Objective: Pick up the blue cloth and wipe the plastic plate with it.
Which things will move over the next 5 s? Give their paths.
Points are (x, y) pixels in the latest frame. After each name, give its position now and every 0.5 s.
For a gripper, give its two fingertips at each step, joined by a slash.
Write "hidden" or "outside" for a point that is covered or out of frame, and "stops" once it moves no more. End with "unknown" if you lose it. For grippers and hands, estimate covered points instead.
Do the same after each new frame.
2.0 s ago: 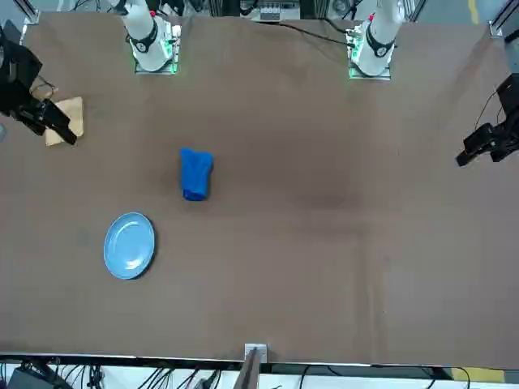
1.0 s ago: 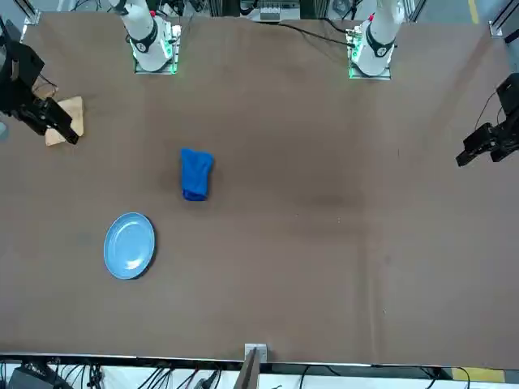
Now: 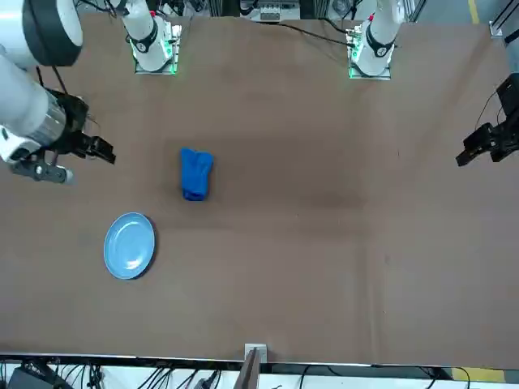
left gripper: (113, 164)/(115, 157) (140, 169)/(142, 162) (159, 171)/(162, 162) (178, 173)/(181, 163) (201, 177)/(204, 168) (208, 182)/(212, 173) (212, 182)/(217, 173) (202, 173)/(221, 169) (199, 174)/(218, 170) stops

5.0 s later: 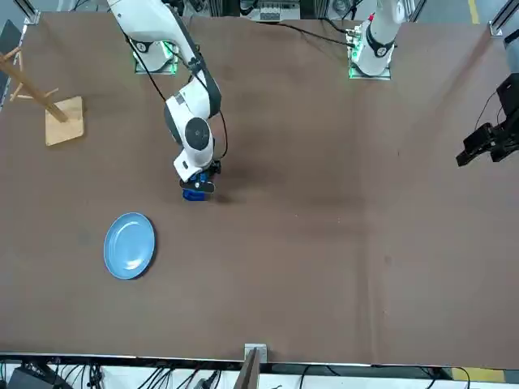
blue cloth: (195, 173) (195, 173) (195, 175) (195, 177) (194, 181) (191, 189) (174, 193) (153, 196) (129, 204) (114, 221) (112, 226)
left gripper: (196, 175)/(215, 172) (196, 174)/(212, 172) (200, 174)/(206, 172) (199, 175)/(205, 173) (198, 177)/(204, 175) (195, 181)/(200, 178) (178, 182)/(182, 177) (158, 183)/(161, 177) (132, 190)/(135, 185) (117, 209)/(118, 203) (113, 216)/(114, 209)

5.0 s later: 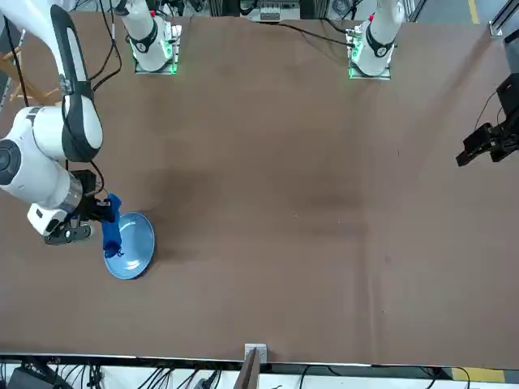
blue cloth: (112, 226) (116, 235) (117, 239) (116, 242) (117, 244) (116, 243) (118, 243) (124, 244) (129, 245) (133, 251) (128, 259)
left gripper: (113, 216)/(114, 209) (117, 225)/(118, 218) (118, 228)/(119, 222) (118, 230)/(120, 225) (121, 232)/(122, 226) (121, 232)/(123, 227) (124, 234)/(126, 229) (131, 235)/(133, 229) (137, 236)/(138, 231) (140, 243)/(141, 237) (135, 250)/(136, 244)

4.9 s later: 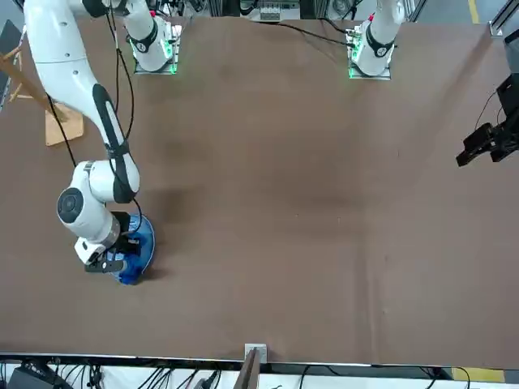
blue cloth: (131, 259) (120, 259) (119, 252) (130, 241) (140, 242) (134, 248) (121, 251) (119, 248) (132, 242) (134, 245) (132, 250)
left gripper: (139, 250)/(140, 244) (126, 250)/(127, 245) (124, 244)/(125, 238) (137, 235)/(138, 229) (147, 235)/(148, 229) (139, 240)/(140, 235) (125, 243)/(126, 237) (125, 239)/(125, 234) (137, 235)/(138, 230) (139, 238)/(140, 233) (137, 244)/(138, 238)

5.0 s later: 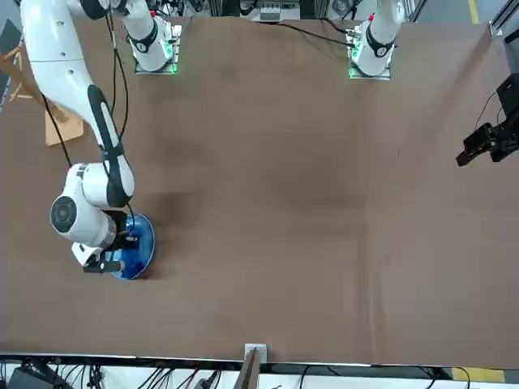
blue cloth: (132, 250) (121, 250) (119, 240) (135, 232) (138, 239) (129, 249) (119, 249) (122, 241) (130, 242) (133, 247) (121, 255)
left gripper: (137, 244)/(138, 238) (126, 243)/(126, 238) (125, 234)/(125, 229) (141, 227)/(141, 221) (144, 234)/(144, 228) (134, 243)/(135, 237) (124, 243)/(125, 237) (129, 237)/(129, 231) (137, 238)/(138, 232) (140, 243)/(141, 237) (127, 250)/(128, 244)

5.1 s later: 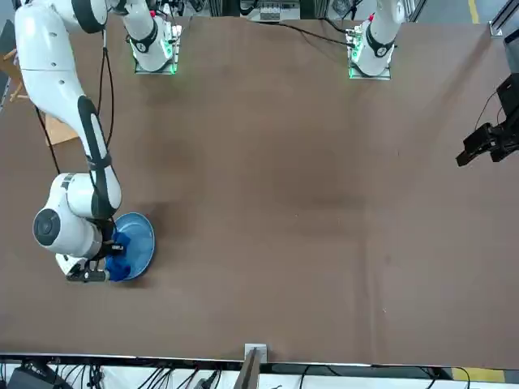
blue cloth: (118, 257) (117, 243) (124, 231) (143, 216) (174, 190) (188, 168) (193, 160) (199, 161) stops
left gripper: (124, 252)/(125, 246) (122, 239)/(122, 233) (125, 229)/(125, 223) (144, 215)/(145, 209) (176, 190)/(177, 185) (194, 169)/(195, 163) (201, 160)/(202, 154) (207, 158)/(208, 152) (207, 163)/(209, 156) (191, 181)/(193, 172) (159, 211)/(162, 202)

